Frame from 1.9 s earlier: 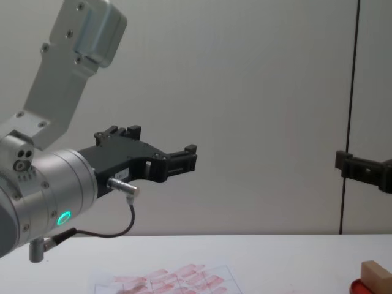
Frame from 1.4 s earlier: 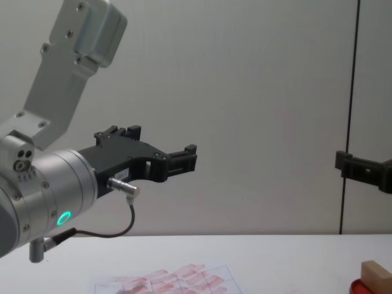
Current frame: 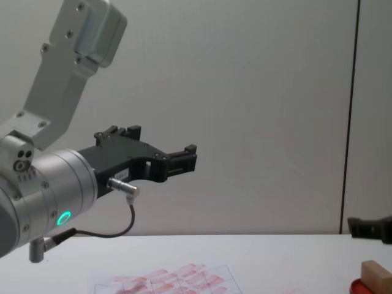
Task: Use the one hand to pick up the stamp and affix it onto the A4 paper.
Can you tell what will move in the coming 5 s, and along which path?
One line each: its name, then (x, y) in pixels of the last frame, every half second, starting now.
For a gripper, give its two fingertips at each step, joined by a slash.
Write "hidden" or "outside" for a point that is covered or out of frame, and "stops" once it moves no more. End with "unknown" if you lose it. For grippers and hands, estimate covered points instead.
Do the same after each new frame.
wooden stamp: (379, 279) (379, 279) (379, 279) (379, 279) (377, 276) (376, 275) (377, 281) (374, 278) (366, 262) (358, 247) (332, 198)
round red ink pad: (375, 292) (375, 292) (375, 292) (375, 292) (376, 291) (376, 291) (377, 291) (376, 290) (371, 288) (367, 285) (367, 287)
robot's right gripper: (352, 217)/outside (354, 247)/outside (357, 264)/outside (366, 264)/(391, 257) (371, 262)/(383, 259) (368, 256)/(380, 253) (369, 265)/(381, 263) (370, 274)/(382, 271) (364, 285)/(375, 282) (349, 242)/(360, 239) (326, 177)/(338, 175)

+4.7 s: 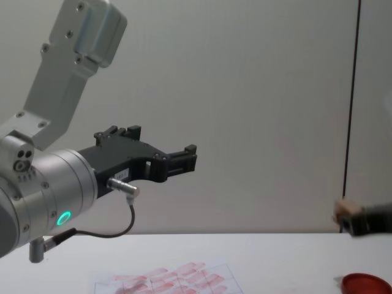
wooden stamp: (350, 215) (320, 187) (267, 233) (258, 263) (248, 293) hidden hidden (240, 280) (262, 223) (315, 228) (356, 243)
paper with red stamp marks: (170, 284) (170, 285) (170, 285) (170, 285) (170, 285) (168, 287) (166, 289) (158, 283) (160, 286) stops
robot's right gripper: (341, 209)/(352, 206) (312, 178)/(323, 175) (258, 224)/(269, 222) (236, 271)/(247, 266) outside outside outside (226, 288)/(237, 282) (248, 214)/(260, 210) (306, 215)/(318, 212) (348, 241)/(359, 238)

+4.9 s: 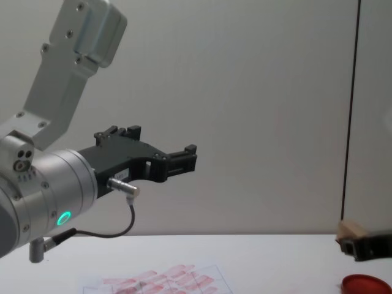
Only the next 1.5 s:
wooden stamp: (354, 238) (363, 263) (366, 275) (366, 276)
robot's right gripper: (343, 236)/(354, 233) (356, 254)/(368, 252) (352, 262)/(381, 256) (345, 236)/outside

